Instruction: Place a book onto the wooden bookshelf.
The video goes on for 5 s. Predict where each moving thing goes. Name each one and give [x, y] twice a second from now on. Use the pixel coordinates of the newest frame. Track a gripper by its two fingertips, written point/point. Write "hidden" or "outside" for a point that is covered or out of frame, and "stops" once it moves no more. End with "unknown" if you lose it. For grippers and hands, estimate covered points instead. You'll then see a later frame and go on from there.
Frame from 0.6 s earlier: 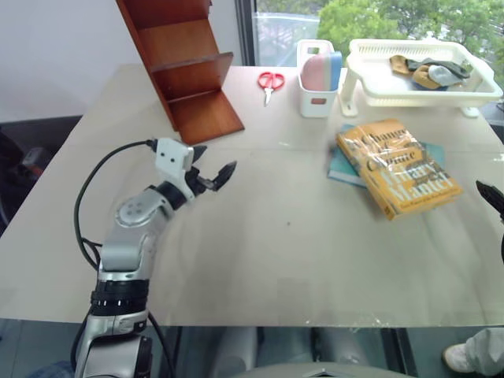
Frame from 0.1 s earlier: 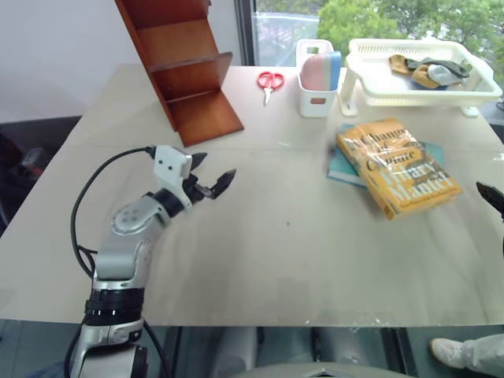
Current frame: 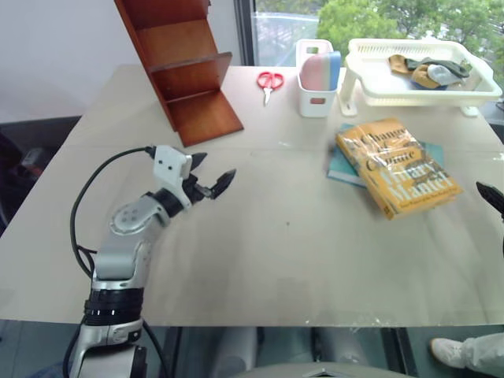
orange paperback book: [397, 166] [397, 166] [396, 166] [388, 163] [368, 164] [343, 171] [307, 181] [290, 189] [292, 190] [296, 190] [300, 190]
teal hardcover book: [387, 160] [387, 160] [387, 160] [382, 158] [370, 159] [348, 162] [313, 172] [295, 180] [296, 181] [300, 181] [304, 182]
left gripper: [207, 153]/[236, 169] [206, 142]/[234, 163] [204, 133]/[231, 158] [194, 132]/[218, 161] [178, 154]/[191, 189] [183, 165]/[187, 206] [186, 168]/[189, 209] [186, 171]/[189, 212] [213, 184]/[214, 215] [258, 203]/[255, 219] [276, 202]/[272, 220]
right gripper: [476, 183]/[502, 168] [458, 159]/[473, 155] [441, 140]/[445, 145] [423, 143]/[426, 148] [396, 143]/[399, 147] [369, 144]/[372, 148] [336, 157]/[339, 161] [335, 163]/[337, 166] [367, 170]/[375, 161] [408, 184]/[425, 155] [418, 225]/[428, 182]

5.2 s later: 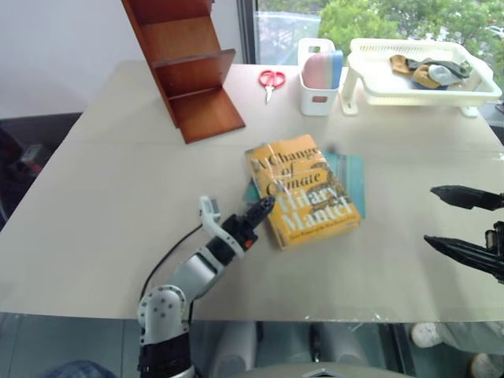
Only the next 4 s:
orange paperback book: [302, 190] [313, 189] [321, 78] [328, 24] hidden hidden [209, 28] [206, 37] [206, 37]
left gripper: [274, 198]/[272, 213] [280, 200]/[280, 208] [290, 81]/[287, 80] [282, 24]/[277, 18] [238, 7]/[233, 5] [213, 9]/[208, 4] [202, 24]/[196, 11] [207, 61]/[180, 3] [214, 104]/[167, 19]
right gripper: [424, 237]/[431, 189] [440, 254]/[444, 205] [447, 206]/[448, 164] [449, 158]/[449, 126] [463, 113]/[460, 95] [462, 99]/[459, 81] [453, 106]/[450, 80] [454, 117]/[453, 91] [454, 135]/[454, 109]

